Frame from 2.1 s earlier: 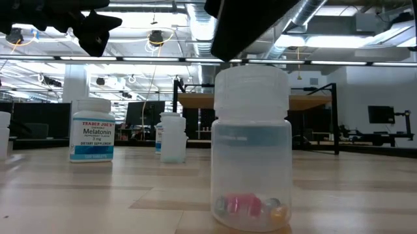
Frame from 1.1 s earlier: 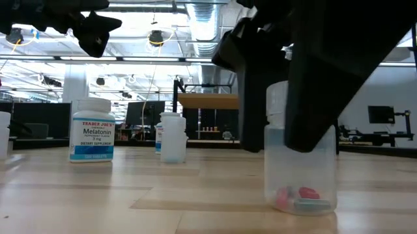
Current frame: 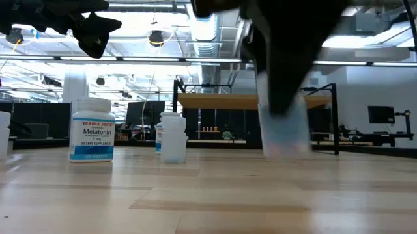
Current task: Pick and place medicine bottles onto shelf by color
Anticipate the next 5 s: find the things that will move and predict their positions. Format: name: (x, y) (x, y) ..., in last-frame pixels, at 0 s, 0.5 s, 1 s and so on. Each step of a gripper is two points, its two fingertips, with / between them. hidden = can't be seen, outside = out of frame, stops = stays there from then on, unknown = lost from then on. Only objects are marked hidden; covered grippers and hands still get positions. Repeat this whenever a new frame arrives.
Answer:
clear bottle with colorful pills: (282, 112) (288, 94) (293, 76) (298, 58) (302, 70) (293, 80) (291, 82) stops
robot's right gripper: (286, 108)/(277, 113) (256, 16)/(259, 19) (266, 29)/(274, 31) (293, 61)/(301, 61) (293, 72)/(302, 73) (283, 81)/(292, 83) (282, 82)/(293, 83) (281, 82)/(294, 84) (277, 76)/(290, 79) (286, 38)/(299, 43) outside

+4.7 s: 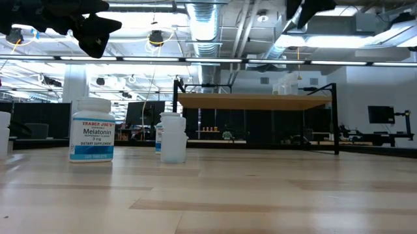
robot's left gripper: (120, 24)/(109, 8) (120, 24)/(109, 8) (119, 32)/(107, 17) (118, 33)/(107, 18) stops
robot's right gripper: (289, 18)/(300, 28) outside outside outside outside outside outside outside outside outside outside

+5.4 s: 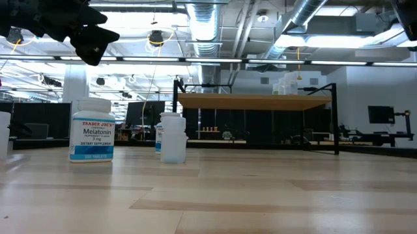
white plastic bottle: hidden hidden hidden hidden (261, 38) (240, 57) (246, 79) (248, 83) (249, 84) stops
robot's right gripper: outside outside outside outside (264, 36)/(263, 44) (237, 60)/(239, 62) (240, 79)/(245, 82) (244, 83)/(248, 85) (250, 84)/(252, 86) stops

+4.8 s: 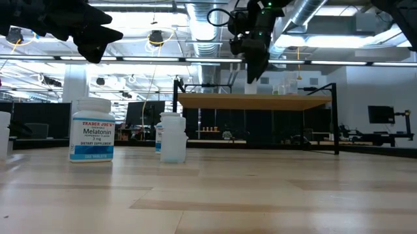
robot's left gripper: (121, 35)/(111, 21) (121, 35)/(111, 21) (121, 35)/(112, 21) (123, 36)/(114, 22) (129, 33)/(122, 20) (137, 14)/(131, 1) (152, 25)/(148, 12) (178, 38)/(173, 30) (185, 69)/(178, 62) (181, 103)/(175, 98) (180, 115)/(172, 109)
robot's right gripper: (248, 83)/(251, 86) (241, 71)/(243, 73) (249, 39)/(251, 45) outside/(290, 4) (360, 0)/(347, 17) (343, 39)/(334, 47) (296, 3)/(281, 20) (274, 54)/(264, 64) (275, 58)/(265, 68) (279, 73)/(270, 82) (283, 81)/(274, 89)

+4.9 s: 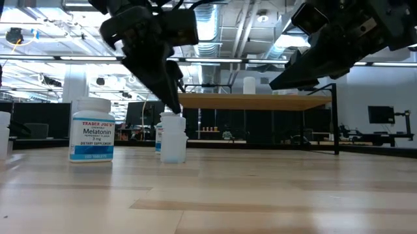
white plastic bottle: (173, 140) (173, 140) (173, 140) (181, 131) (224, 72) (236, 70) (248, 67) (242, 74) (234, 82) stops
robot's left gripper: (178, 112)/(172, 107) (178, 143)/(168, 143) (182, 145)/(174, 146) (179, 144)/(176, 144) (233, 65)/(235, 62) (246, 59)/(250, 55) (252, 70)/(256, 67) (246, 76)/(250, 73) (234, 83)/(239, 82) (233, 84)/(238, 82) (229, 85)/(237, 83)
robot's right gripper: (281, 78)/(272, 86) (285, 85)/(275, 92) (286, 87)/(276, 93) (286, 87)/(276, 94) (291, 96)/(281, 102) (293, 100)/(284, 105) (296, 103)/(287, 109) (298, 106)/(288, 111) stops

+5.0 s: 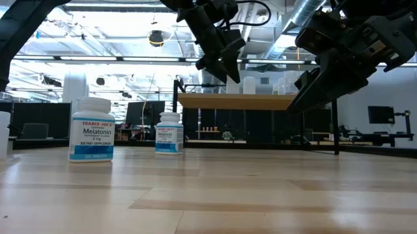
white plastic bottle: (1, 136) (1, 136) (1, 136) (1, 136) (1, 136) (1, 136) (1, 136) (1, 136) (1, 136) (3, 124) (5, 109)
robot's left gripper: (229, 84)/(237, 83) (237, 71)/(244, 70) (225, 59)/(227, 56) (178, 56)/(176, 49) (81, 55)/(75, 44) (8, 101)/outside (5, 117)/outside (1, 136)/outside outside outside (27, 92)/(9, 84)
robot's right gripper: (298, 106)/(289, 112) (299, 107)/(289, 112) (302, 112)/(293, 117) (302, 112)/(293, 117) (303, 113)/(295, 119) (302, 113)/(294, 119) (303, 115)/(295, 120) (304, 116)/(296, 121) stops

